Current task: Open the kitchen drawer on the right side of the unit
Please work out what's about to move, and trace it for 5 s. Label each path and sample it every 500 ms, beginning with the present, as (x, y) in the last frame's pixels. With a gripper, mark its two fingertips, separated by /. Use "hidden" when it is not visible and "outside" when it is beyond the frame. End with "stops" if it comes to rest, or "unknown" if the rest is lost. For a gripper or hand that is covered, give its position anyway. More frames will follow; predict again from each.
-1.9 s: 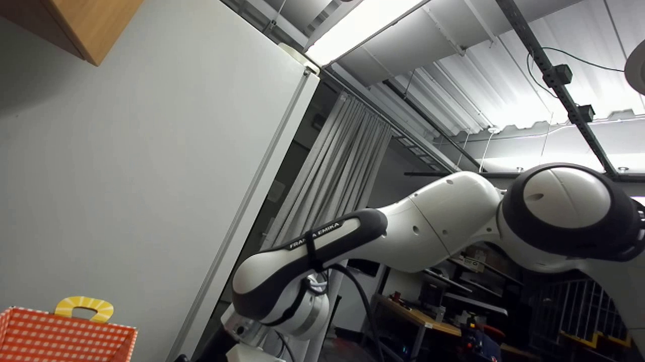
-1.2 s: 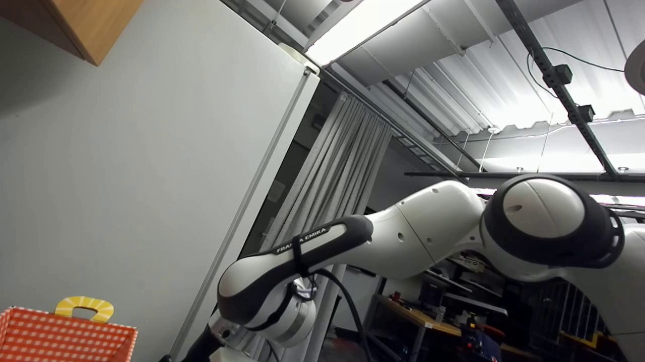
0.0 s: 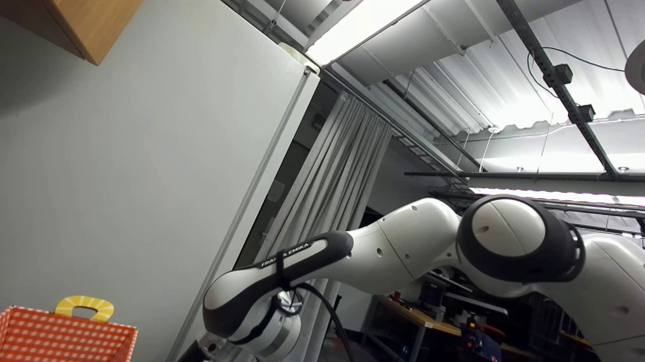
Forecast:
gripper: outside outside outside outside outside outside (309, 359)/outside (295, 351)/(270, 357) (290, 345)/(270, 355) (297, 343)/(281, 355) (300, 346)/(284, 358)

